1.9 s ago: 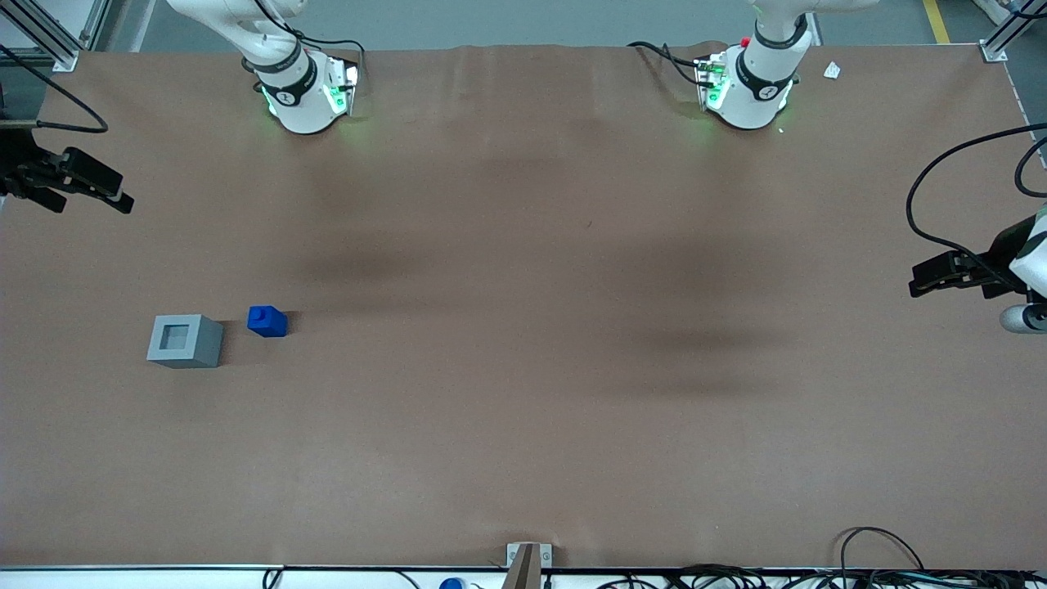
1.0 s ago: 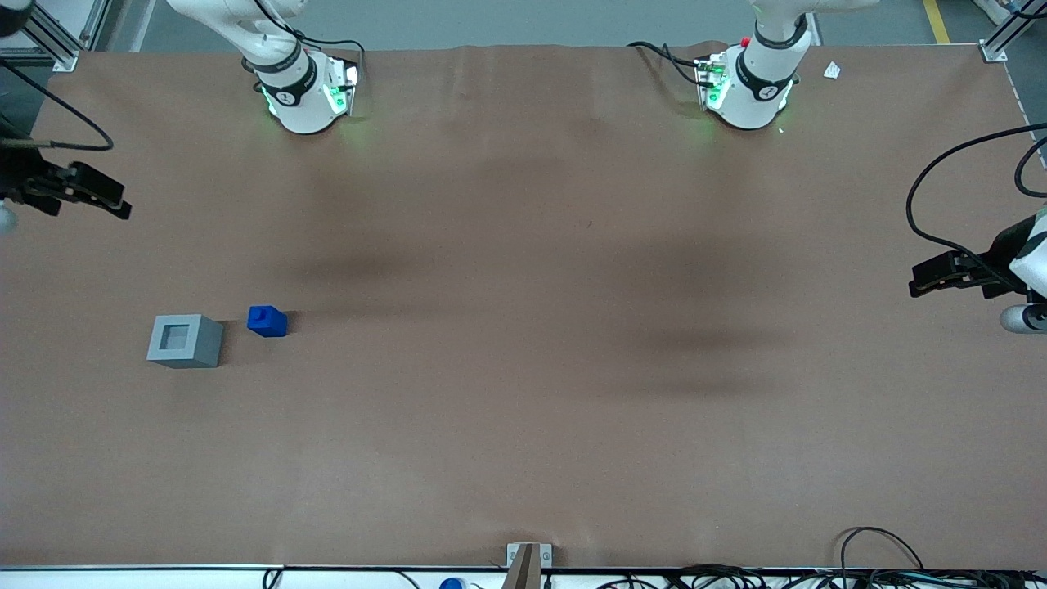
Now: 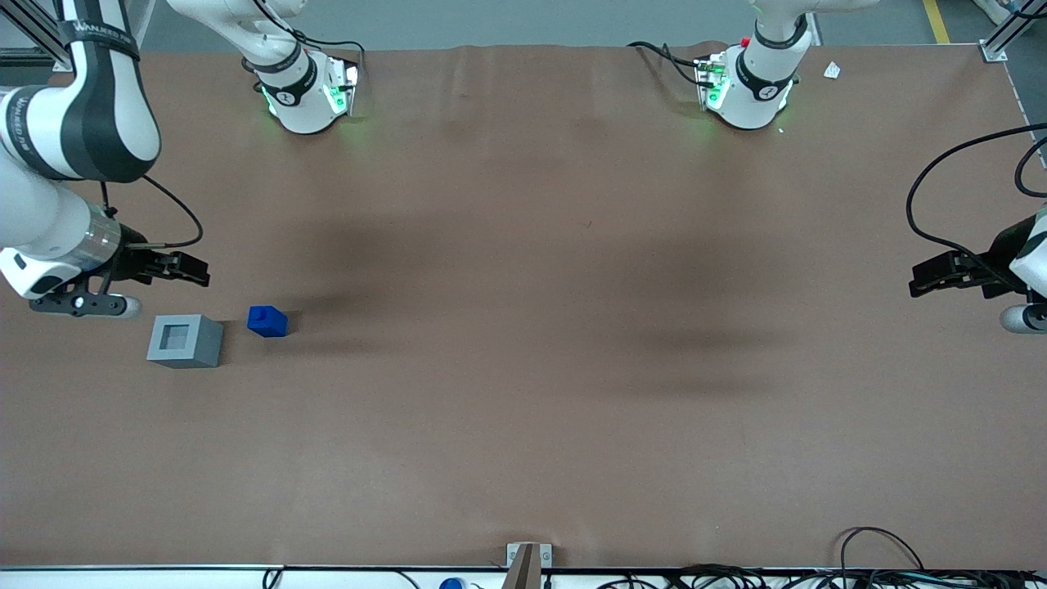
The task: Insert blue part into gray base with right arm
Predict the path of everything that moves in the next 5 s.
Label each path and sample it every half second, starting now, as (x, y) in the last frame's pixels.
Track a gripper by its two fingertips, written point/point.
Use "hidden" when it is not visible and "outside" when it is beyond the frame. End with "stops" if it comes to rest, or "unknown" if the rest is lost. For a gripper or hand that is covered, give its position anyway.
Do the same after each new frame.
gripper: (153, 279)/(205, 281) (182, 282)/(231, 284) (203, 300)/(248, 302) (217, 313)/(261, 314) (231, 318)/(275, 317) (238, 320)/(278, 320) (241, 321)/(280, 320) (246, 320)/(281, 320) (250, 320)/(277, 320) (250, 320)/(273, 320) (234, 326)/(257, 326)

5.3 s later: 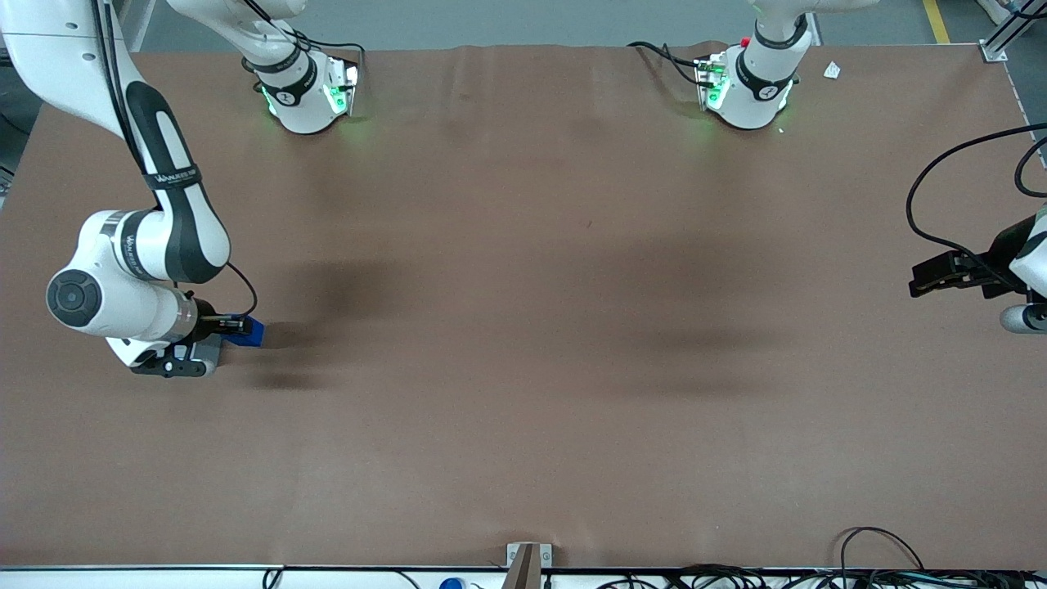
blue part: (242, 330) (224, 321) (207, 315) (175, 317) (163, 324) stops
gripper: (225, 328)/(248, 329) (206, 320)/(229, 322) (190, 313)/(215, 315) (152, 314)/(177, 314) (142, 326)/(167, 325) stops

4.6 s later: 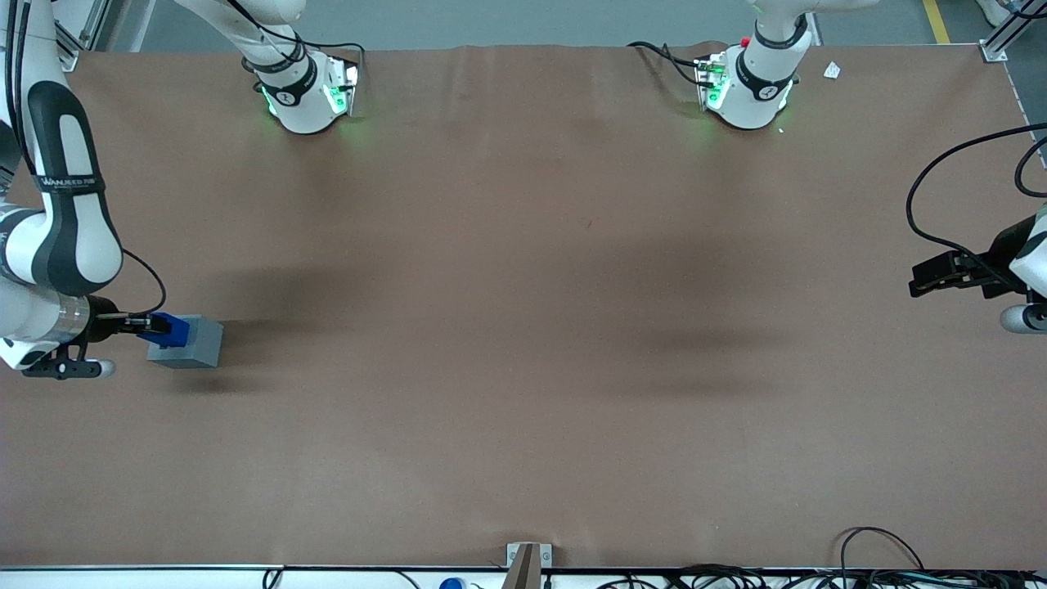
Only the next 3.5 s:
gripper: (144, 328)/(168, 328) (144, 330)/(168, 330) (148, 334)/(171, 334) (133, 335)/(177, 335) (117, 335)/(163, 334) (35, 295)/(92, 293) (24, 238)/(87, 233) (53, 199)/(117, 194)

